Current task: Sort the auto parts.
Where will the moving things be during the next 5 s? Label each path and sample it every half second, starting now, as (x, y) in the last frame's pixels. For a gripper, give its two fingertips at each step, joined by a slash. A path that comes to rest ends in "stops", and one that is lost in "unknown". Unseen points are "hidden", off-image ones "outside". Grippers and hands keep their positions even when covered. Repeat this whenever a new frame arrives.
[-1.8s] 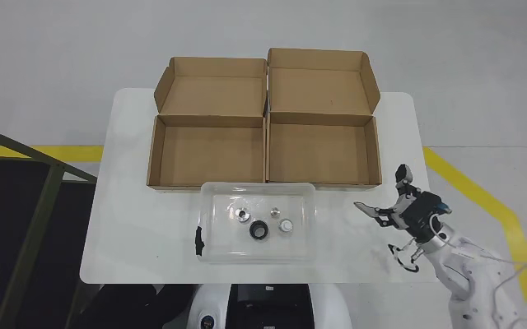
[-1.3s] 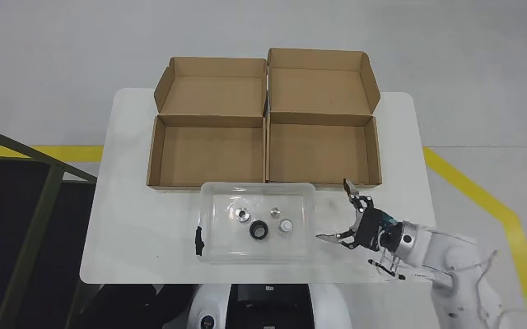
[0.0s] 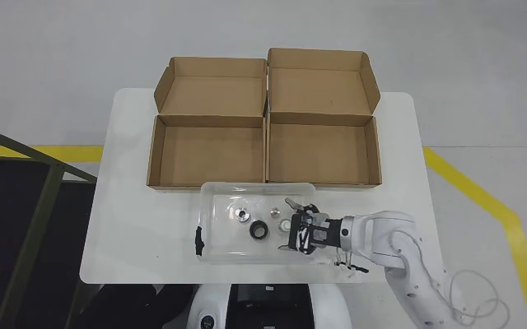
white plastic bottle: (286, 225) (286, 225) (287, 226) (280, 228) (272, 224) (285, 205) (311, 191) (322, 181) (307, 173) (298, 160) (292, 155)
robot's right gripper: (280, 251)/(287, 200) (280, 239)/(284, 211) (280, 233)/(282, 218) (280, 239)/(282, 221) (268, 235)/(269, 215) (281, 212)/(283, 187) (316, 204)/(321, 175) (327, 198)/(334, 171) (303, 182)/(311, 161) (293, 164)/(301, 149) (287, 157)/(294, 144)

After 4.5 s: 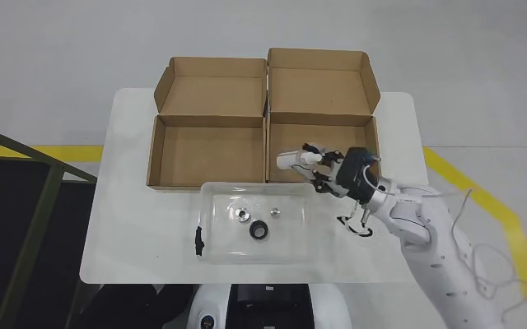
white plastic bottle: (298, 160) (292, 155) stops
robot's right gripper: (293, 164)/(301, 149) (287, 157)/(294, 144) (286, 151)/(294, 140) (280, 158)/(295, 138) (278, 166)/(307, 123) (274, 212)/(297, 156) (275, 242)/(287, 184) (279, 235)/(284, 196) (277, 228)/(280, 199) (272, 223)/(275, 199) (271, 215)/(272, 207)

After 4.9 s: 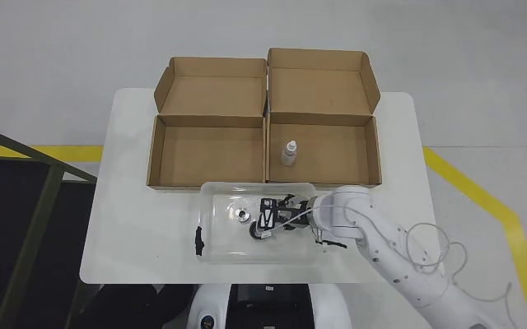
small yellowish bottle with silver cap: hidden hidden hidden (264, 186) (299, 160) (314, 155) (306, 154) (314, 153) (313, 155) (309, 157) (305, 159)
robot's right gripper: (272, 215)/(272, 207) (274, 213)/(274, 205) (266, 209)/(266, 200) (259, 191)/(262, 179) (297, 167)/(301, 152) (314, 161)/(319, 147) (302, 158)/(306, 147) (313, 154)/(318, 146) (312, 153)/(316, 147) (306, 157)/(310, 151) (299, 162)/(304, 153)

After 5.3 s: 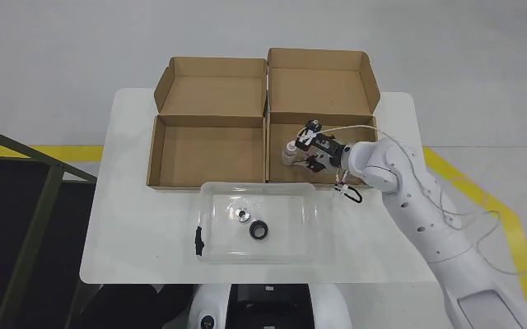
black cylindrical part: (259, 229) (259, 229) (259, 229) (259, 229) (259, 229) (258, 229) (257, 228) (256, 223) (256, 212) (275, 186) (301, 164)
robot's right gripper: (294, 167)/(314, 134) (292, 204)/(311, 151) (278, 243)/(286, 184) (268, 251)/(271, 194) (261, 255)/(261, 200) (258, 248)/(257, 205) (254, 242)/(253, 219) (252, 236)/(252, 210) (250, 227)/(251, 197) (264, 205)/(268, 171) (296, 180)/(303, 144)

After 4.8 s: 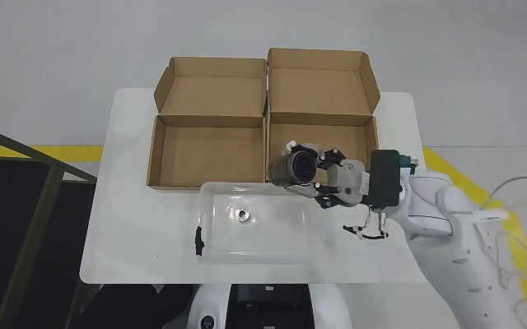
black cylindrical part: (292, 169) (314, 158) (290, 166) (267, 168) (246, 161) (229, 157) (219, 158) (216, 156) (221, 163) stops
robot's right gripper: (285, 186)/(292, 150) (308, 175)/(316, 138) (286, 181)/(295, 147) (255, 182)/(264, 154) (236, 174)/(245, 150) (218, 169)/(228, 147) (211, 167)/(221, 148) (209, 165)/(219, 147) (207, 171)/(220, 147) (198, 174)/(221, 130) (203, 196)/(221, 138)

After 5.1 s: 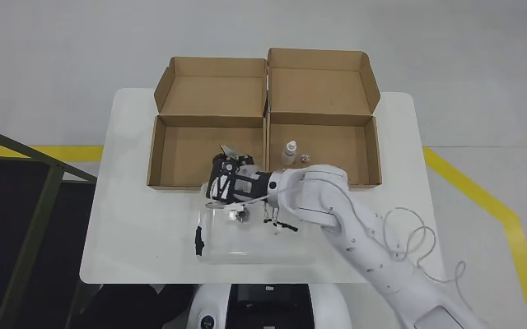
silver metal bushing: (242, 215) hidden hidden hidden hidden hidden (236, 213) (248, 204) (269, 189) (290, 174) (296, 171)
robot's right gripper: (208, 208)/(223, 148) (226, 242)/(233, 183) (235, 246)/(239, 190) (241, 243)/(244, 191) (238, 235)/(241, 199) (236, 222)/(238, 207) (232, 224)/(233, 206) (232, 207)/(235, 186) (253, 191)/(259, 167) (280, 184)/(288, 158) (288, 182)/(297, 155)

